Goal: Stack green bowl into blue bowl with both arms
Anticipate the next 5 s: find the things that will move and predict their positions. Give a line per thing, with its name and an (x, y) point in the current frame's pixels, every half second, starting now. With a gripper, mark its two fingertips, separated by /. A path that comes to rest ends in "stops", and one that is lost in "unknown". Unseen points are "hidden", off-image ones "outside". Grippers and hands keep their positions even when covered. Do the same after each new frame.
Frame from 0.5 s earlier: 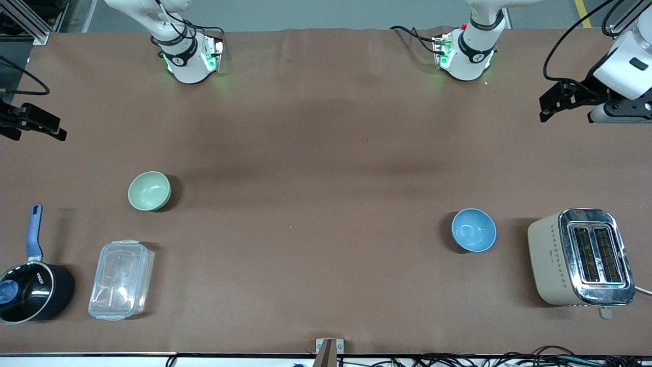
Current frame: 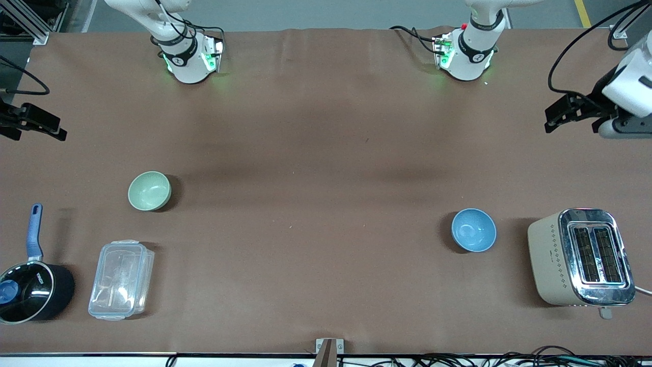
green bowl: (150, 191) (150, 191) (150, 191) (150, 191) (150, 191) (150, 191) (131, 175) (169, 170) (248, 166) (307, 171) (323, 172)
blue bowl: (474, 230) (474, 230) (474, 230) (474, 230) (468, 232) (380, 205) (325, 178) stops
robot's left gripper: (547, 130)/(590, 130) (515, 195)/(549, 194) (488, 223)/(516, 222) (484, 230)/(500, 229) (485, 234)/(487, 234) (398, 205)/(400, 204) (332, 168)/(333, 168) (326, 181)/(335, 180) (397, 218)/(430, 209) (504, 204)/(545, 196) (555, 152)/(600, 149)
robot's right gripper: (22, 137)/(64, 137) (31, 142)/(70, 143) (79, 182)/(110, 181) (110, 192)/(136, 191) (122, 193)/(141, 192) (131, 192)/(135, 192) (116, 178)/(118, 178) (141, 169)/(143, 169) (227, 164)/(229, 164) (293, 168)/(295, 168) (303, 170)/(304, 170)

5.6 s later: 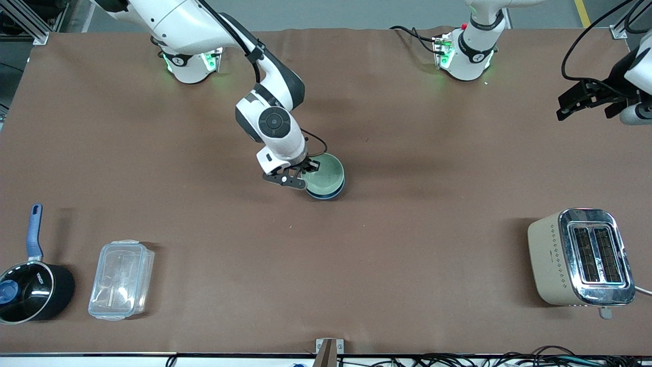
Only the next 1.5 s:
robot's left gripper: (559, 118)/(604, 115) (546, 117)/(590, 116) stops
robot's right gripper: (302, 170)/(304, 170) (303, 171)/(306, 172) (273, 168)/(295, 174) (143, 158)/(178, 171)

